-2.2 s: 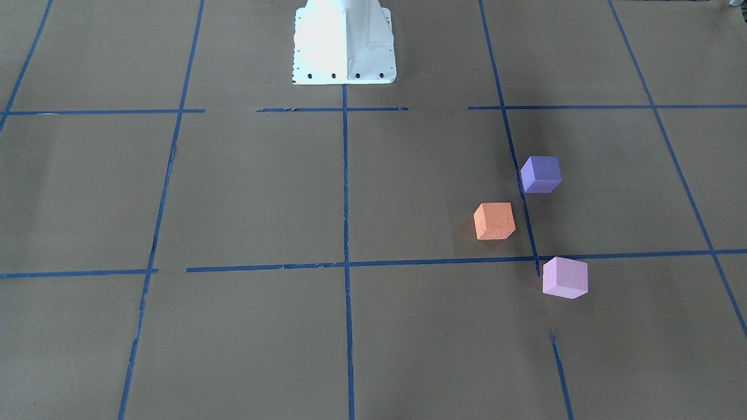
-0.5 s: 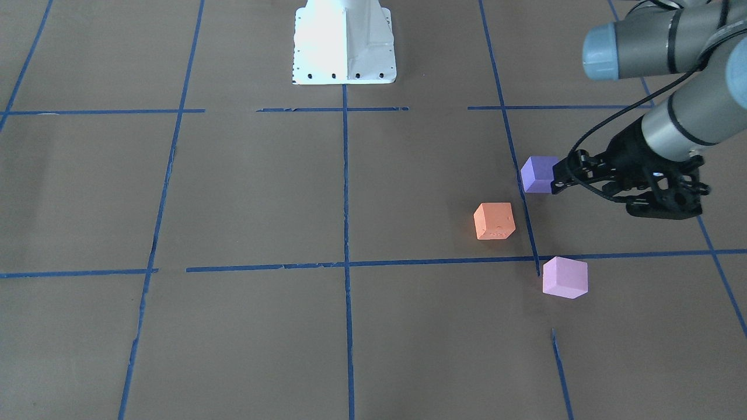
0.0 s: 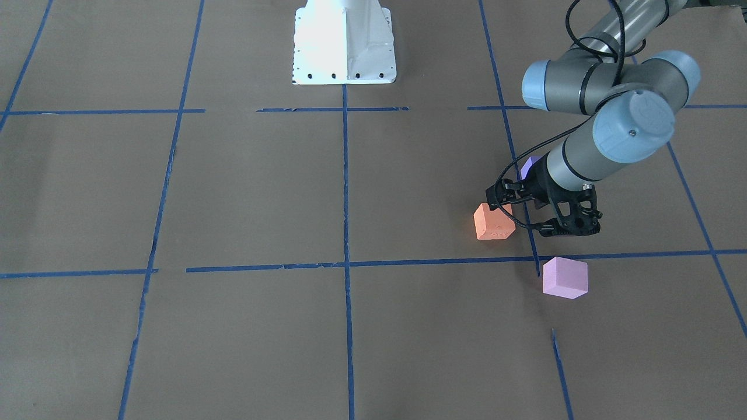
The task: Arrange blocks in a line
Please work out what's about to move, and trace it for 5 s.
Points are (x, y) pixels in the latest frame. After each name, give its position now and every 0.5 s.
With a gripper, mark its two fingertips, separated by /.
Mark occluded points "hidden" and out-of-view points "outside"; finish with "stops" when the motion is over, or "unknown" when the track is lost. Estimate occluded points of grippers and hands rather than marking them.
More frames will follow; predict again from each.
orange cube: (495, 222) (495, 222) (495, 222) (495, 222) (494, 222) (493, 223) (501, 225) (550, 196) (595, 172) (587, 189) (579, 206)
robot's left gripper: (534, 204)/(492, 204) (522, 213)/(483, 217) (513, 215)/(474, 218) (510, 215)/(472, 218) (510, 219)/(473, 222) (504, 221)/(474, 222) (520, 216)/(494, 216) (561, 179)/(531, 179) (608, 171)/(577, 168) (612, 185)/(585, 182) (587, 212)/(562, 211)

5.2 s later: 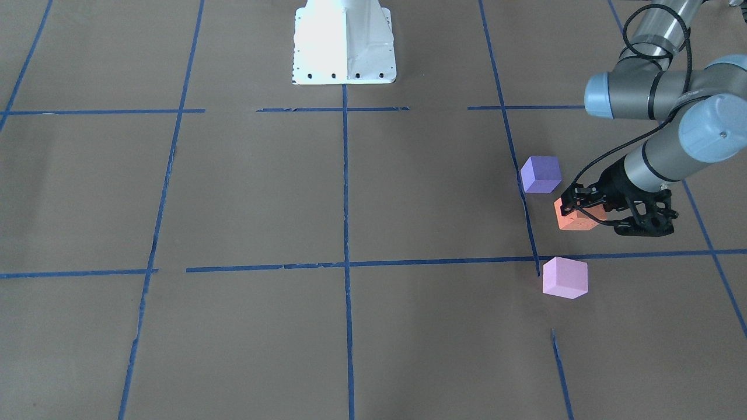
orange cube: (577, 212) (565, 219) (557, 224) stops
robot's left gripper: (578, 215)/(553, 214) (571, 222)/(547, 220) (568, 225)/(544, 223) (566, 224)/(540, 223) (572, 222)/(535, 221) (585, 218)/(545, 215) (661, 201)/(613, 196) outside/(736, 160) outside stops

